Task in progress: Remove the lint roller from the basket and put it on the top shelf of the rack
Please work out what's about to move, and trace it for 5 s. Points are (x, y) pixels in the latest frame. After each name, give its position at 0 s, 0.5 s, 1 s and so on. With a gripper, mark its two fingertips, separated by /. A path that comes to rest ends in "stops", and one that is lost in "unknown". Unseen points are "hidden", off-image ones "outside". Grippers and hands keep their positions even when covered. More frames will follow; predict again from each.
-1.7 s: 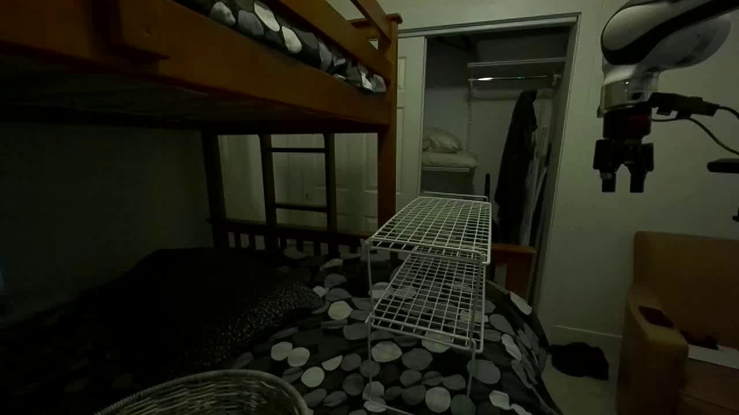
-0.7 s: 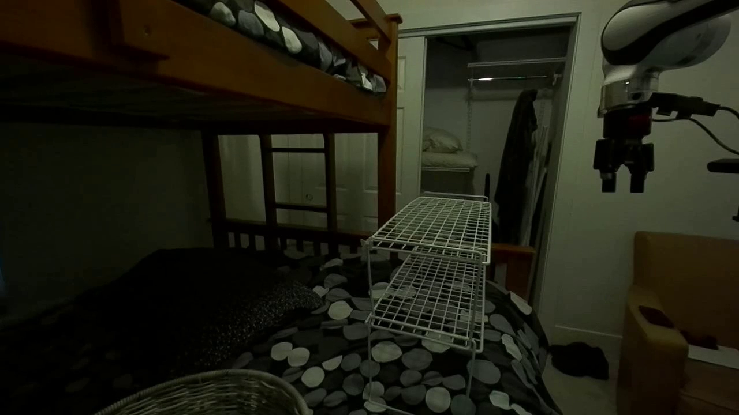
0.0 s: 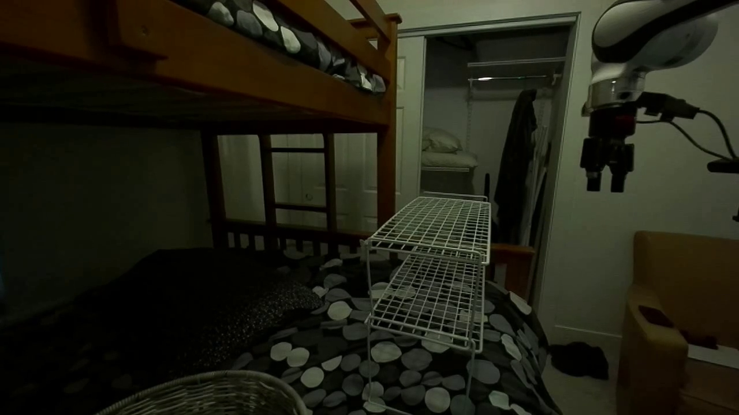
gripper: (616, 192)/(594, 192) (526, 201)/(518, 204) (501, 214)/(505, 221) (417, 239)/(417, 253) (251, 336)/(222, 388) (193, 387)/outside outside outside outside outside outside

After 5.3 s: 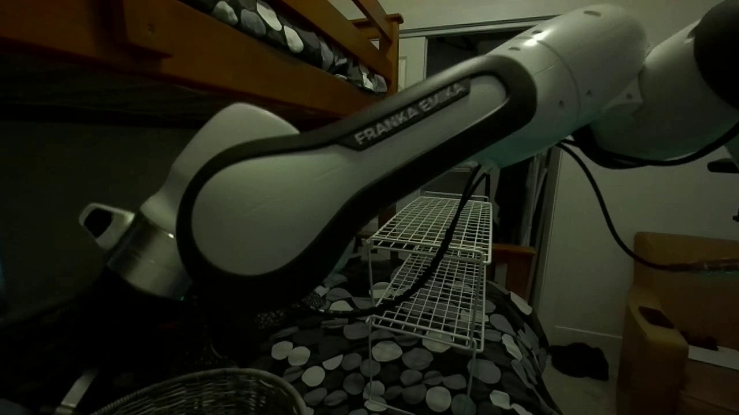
lint roller with teal handle: hidden hidden (263, 191) (309, 179) (405, 163) (473, 167) (492, 174) (467, 200) (457, 200) (450, 218) (446, 225)
gripper: outside (91, 297)/(70, 312) (220, 131)/(207, 133) (282, 121)/(273, 125) (371, 115)/(365, 121) (443, 130)/(438, 137) (453, 145)/(450, 153) (438, 181)/(438, 190) (425, 183)/(426, 191) (405, 217)/(406, 225) (379, 195)/(375, 217)

